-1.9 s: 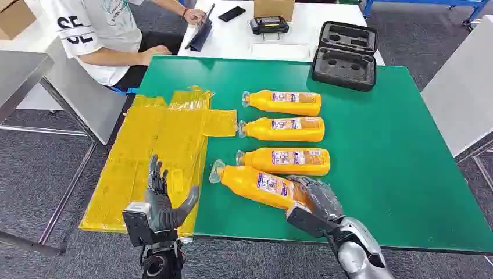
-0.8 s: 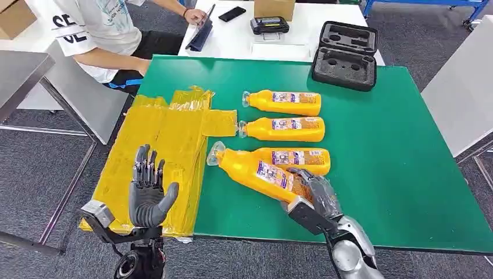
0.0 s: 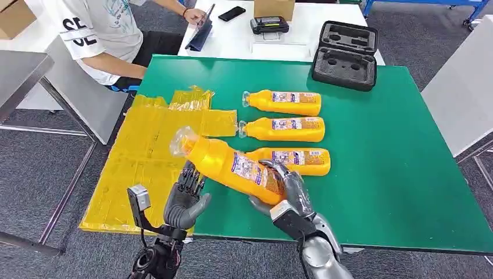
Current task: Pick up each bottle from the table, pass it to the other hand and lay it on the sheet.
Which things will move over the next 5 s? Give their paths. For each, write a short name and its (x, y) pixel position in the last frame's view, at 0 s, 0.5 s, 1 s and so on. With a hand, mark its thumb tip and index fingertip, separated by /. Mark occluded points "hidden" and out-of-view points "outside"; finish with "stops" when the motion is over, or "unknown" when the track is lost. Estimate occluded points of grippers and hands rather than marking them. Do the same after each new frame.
orange bottle: (231, 169) (218, 176) (221, 178) (223, 177) (222, 177) (218, 180) (216, 182) (215, 182) (211, 180) (208, 178) (200, 172)
left robot hand: (208, 195)/(190, 161) (210, 200)/(193, 170) (216, 205)/(198, 172) (222, 202)/(205, 169) (226, 197)/(214, 162) (226, 194)/(221, 157) (226, 193)/(223, 158) (225, 189)/(224, 160) (223, 185)/(221, 159) (220, 183)/(215, 157) (210, 179)/(204, 152)
right robot hand: (251, 198)/(260, 161) (238, 205)/(246, 169) (239, 209)/(248, 173) (240, 210)/(249, 173) (239, 210)/(248, 174) (236, 213)/(243, 176) (235, 214)/(242, 178) (234, 214)/(241, 177) (234, 215)/(241, 175) (233, 218)/(244, 171) (239, 218)/(249, 167)

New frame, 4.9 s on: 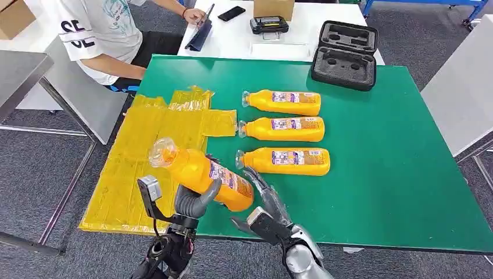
orange bottle: (205, 176) (179, 157) (149, 145) (136, 153) (146, 163) (154, 168) (153, 169) (151, 168) (151, 169) (147, 171) (145, 172)
left robot hand: (218, 181)/(210, 156) (180, 173)/(179, 139) (148, 166)/(148, 128) (135, 170)/(144, 137) (142, 178)/(158, 148) (150, 184)/(166, 154) (148, 185)/(166, 154) (152, 185)/(170, 147) (150, 185)/(169, 147) (143, 189)/(163, 152) (141, 191)/(161, 154)
right robot hand: (233, 220)/(246, 169) (262, 210)/(263, 159) (277, 202)/(283, 147) (274, 189)/(303, 132) (281, 179)/(317, 128) (284, 183)/(320, 137) (282, 187)/(315, 143) (279, 187)/(311, 144) (277, 186)/(310, 144) stops

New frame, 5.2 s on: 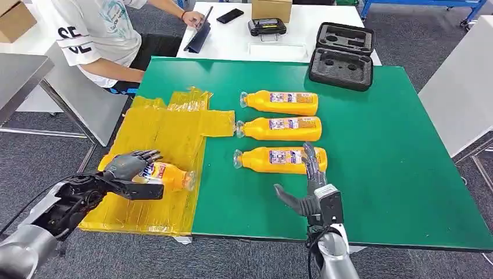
orange bottle: (145, 173) (147, 175) (147, 175) (147, 175) (139, 181) (139, 182) (139, 182) (140, 171) (150, 131) (161, 91) (162, 90)
left robot hand: (141, 191)/(161, 154) (146, 193)/(168, 157) (153, 193)/(176, 157) (149, 193)/(173, 159) (142, 197)/(164, 164) (161, 185)/(172, 143) (181, 172)/(181, 119) (183, 164)/(136, 120) (175, 164)/(117, 130) (182, 166)/(127, 131) (185, 169)/(131, 134)
right robot hand: (276, 186)/(307, 143) (277, 186)/(307, 143) (277, 189)/(307, 146) (275, 189)/(306, 146) (275, 189)/(305, 147) (277, 190)/(306, 150) (279, 191)/(308, 153) (287, 182)/(323, 142) (294, 167)/(322, 124) (293, 163)/(304, 120) (290, 170)/(298, 129)
human hand on the left: outside outside outside (125, 120)/(119, 130) (123, 149)/(99, 164) (119, 157)/(101, 170) (115, 161)/(106, 173) (118, 151)/(109, 169) (131, 115)/(119, 133) (148, 75)/(143, 87) (160, 54)/(163, 62)

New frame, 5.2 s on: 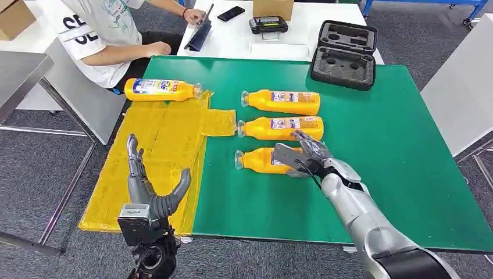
orange bottle: (284, 160) (285, 161) (283, 160) (283, 161) (267, 158) (250, 155) (236, 163) (222, 175) (213, 178) (213, 181) (210, 184)
pink smartphone: hidden hidden hidden hidden hidden hidden hidden hidden (181, 24) (169, 24) (161, 25)
left robot hand: (186, 170)/(132, 135) (186, 170)/(131, 137) (184, 170)/(130, 137) (183, 170)/(129, 138) (185, 173)/(141, 139) (188, 176)/(154, 140) (197, 181)/(168, 147) (206, 186)/(179, 153) (213, 194)/(185, 164) (223, 200)/(197, 167) (225, 202)/(204, 167)
right robot hand: (289, 173)/(295, 132) (292, 175)/(297, 133) (296, 176)/(298, 138) (295, 176)/(297, 146) (278, 177)/(281, 145) (261, 178)/(265, 144) (247, 189)/(253, 153) (232, 202)/(238, 166) (226, 204)/(231, 170) (222, 212)/(229, 173) (218, 216)/(226, 176)
human hand on the left: (166, 45)/(170, 52) outside outside outside outside outside outside outside outside outside (167, 22)/(173, 30)
human hand on the right: (197, 23)/(206, 16) (197, 23)/(206, 17) (197, 23)/(206, 17) (197, 23)/(206, 17) (192, 21)/(198, 15) (186, 18)/(191, 12) outside outside (176, 16)/(180, 15) (160, 20)/(164, 20) (150, 21)/(155, 22)

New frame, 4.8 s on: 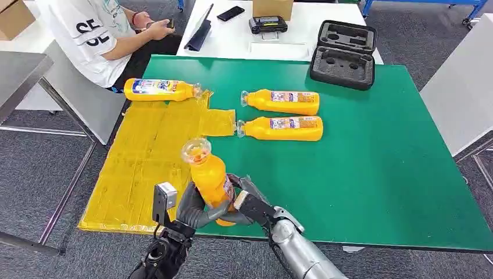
orange bottle: (213, 183) (207, 186) (203, 189) (202, 190) (200, 190) (199, 191) (193, 181) (182, 173) (165, 165) (149, 158) (145, 162)
left robot hand: (229, 203)/(205, 169) (220, 200)/(202, 164) (220, 198)/(207, 161) (221, 197)/(206, 159) (218, 196)/(206, 166) (216, 196)/(206, 173) (211, 185)/(202, 164) (202, 177)/(190, 157) (183, 172)/(169, 148) (145, 175)/(157, 139) (140, 178)/(160, 144)
right robot hand: (220, 217)/(228, 175) (216, 216)/(223, 176) (212, 217)/(220, 180) (210, 217)/(217, 180) (208, 217)/(215, 180) (206, 217)/(213, 180) (216, 212)/(218, 171) (231, 199)/(225, 165) (251, 190)/(244, 153) (272, 184)/(285, 133) (269, 182)/(296, 127)
human hand on the left: (168, 21)/(174, 30) (166, 24)/(173, 30) (166, 25)/(173, 31) (167, 25)/(173, 32) (163, 26)/(169, 33) (158, 28)/(166, 35) (160, 27)/(168, 35) (166, 27)/(177, 35) stops
human hand on the right: (149, 22)/(154, 22) (152, 20)/(156, 22) (152, 20)/(156, 22) (153, 21)/(157, 22) (156, 20)/(159, 24) (160, 20)/(160, 25) stops

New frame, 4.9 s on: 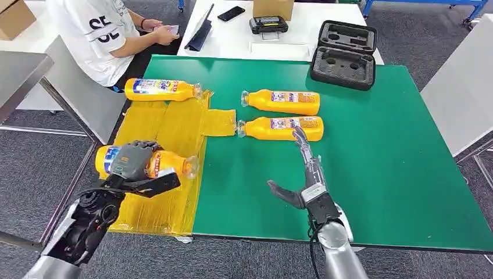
orange bottle: (282, 129) (282, 129) (282, 129) (282, 129) (282, 129) (282, 129) (282, 129) (282, 129) (282, 129) (287, 138) (294, 179)
left robot hand: (139, 178)/(159, 144) (144, 177)/(164, 145) (146, 177)/(167, 147) (146, 180)/(166, 149) (151, 182)/(169, 148) (155, 180)/(177, 143) (154, 178)/(178, 141) (154, 176)/(180, 139) (149, 179)/(176, 142) (139, 186)/(170, 150) (154, 173)/(187, 129)
right robot hand: (269, 182)/(296, 127) (268, 181)/(296, 127) (267, 181)/(295, 127) (265, 181)/(292, 128) (262, 184)/(289, 132) (262, 186)/(288, 135) stops
human hand on the left: (169, 27)/(179, 36) (168, 27)/(178, 36) (168, 27)/(178, 36) (169, 28)/(179, 36) (168, 27)/(179, 37) (167, 26)/(178, 36) (166, 24)/(178, 34) (164, 21)/(177, 32) (209, 62)/(213, 75) (273, 128)/(261, 146) (278, 166)/(263, 184)

